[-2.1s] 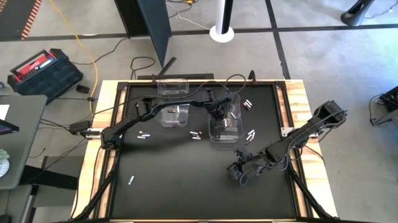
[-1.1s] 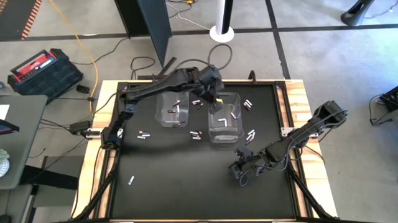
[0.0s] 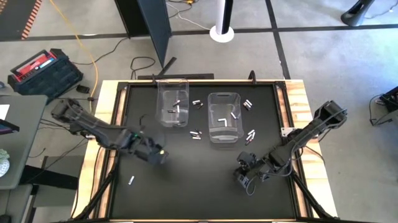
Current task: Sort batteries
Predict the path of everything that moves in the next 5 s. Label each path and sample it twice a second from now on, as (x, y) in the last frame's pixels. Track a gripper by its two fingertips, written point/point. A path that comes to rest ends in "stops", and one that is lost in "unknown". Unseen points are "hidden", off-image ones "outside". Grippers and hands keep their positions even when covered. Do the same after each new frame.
left gripper: (161, 164)/(165, 158) (150, 171)/(155, 168) (138, 179)/(145, 177) (128, 184)/(137, 185) (127, 181)/(135, 183) (128, 180)/(135, 182) (129, 180)/(133, 181) (141, 179)/(145, 179) (153, 178)/(156, 176) (176, 161)/(179, 157) (198, 126)/(201, 122)
right gripper: (236, 180)/(234, 173) (235, 178)/(232, 171) (234, 175)/(230, 168) (233, 173)/(229, 165) stops

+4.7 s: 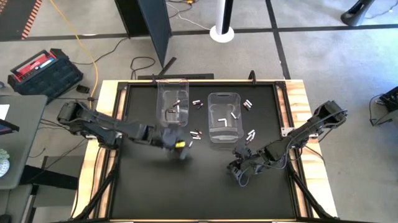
white battery: (190, 144) hidden (225, 121) (223, 124) (223, 126) (223, 129) (224, 132) stops
left gripper: (188, 147)/(191, 143) (205, 112)/(207, 108) (224, 123)/(225, 119) (222, 126)/(224, 122) (221, 127)/(224, 121) (217, 119)/(222, 114) (203, 130)/(207, 125) (179, 145)/(182, 139) (173, 141)/(173, 135) (163, 137)/(163, 132) (160, 134)/(160, 128)
right gripper: (231, 174)/(227, 167) (231, 175)/(227, 168) (229, 172)/(226, 164) (228, 170)/(225, 163) (229, 170)/(226, 162) (252, 172)/(249, 165) (261, 167)/(258, 160) (255, 161)/(253, 153) (251, 145)/(249, 138) (255, 118)/(253, 111) (257, 106)/(256, 99)

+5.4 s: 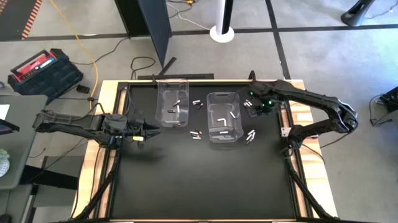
right gripper: (252, 116)/(248, 110) (250, 128)/(246, 122) (251, 132)/(246, 126) (252, 134)/(248, 128) (253, 136)/(249, 130) (254, 137)/(249, 131) (255, 137)/(249, 132) stops

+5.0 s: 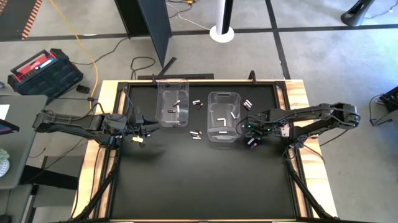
right gripper: (254, 137)/(251, 134) (257, 134)/(255, 132) (241, 120)/(238, 117) (225, 105)/(222, 102) (223, 114)/(221, 111) (221, 122)/(219, 119) (221, 123)/(219, 120) (221, 122)/(218, 119) (221, 122)/(216, 117) stops

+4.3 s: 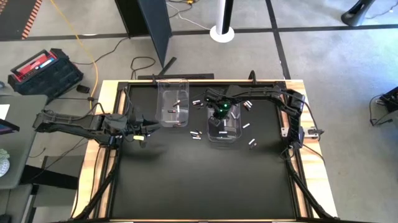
right gripper: (221, 122)/(216, 116) (220, 121)/(215, 116) (220, 120)/(215, 115) (234, 124)/(229, 118) (252, 129)/(247, 121) (259, 131)/(254, 124) (259, 131)/(254, 126) (257, 130)/(251, 124) (255, 131)/(249, 125) (252, 132)/(246, 126) (250, 131)/(245, 124)

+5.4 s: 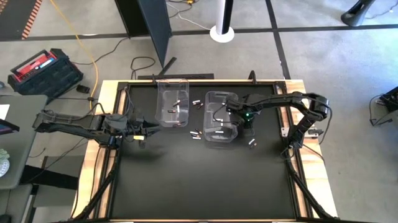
right gripper: (248, 129)/(243, 123) (247, 128)/(244, 124) (247, 128)/(244, 125) (249, 127)/(247, 124) (254, 125)/(252, 121) (241, 117)/(238, 114) (232, 115)/(230, 111) (226, 115)/(224, 111) (220, 115)/(218, 111) (220, 115)/(216, 111) (223, 113)/(218, 109)

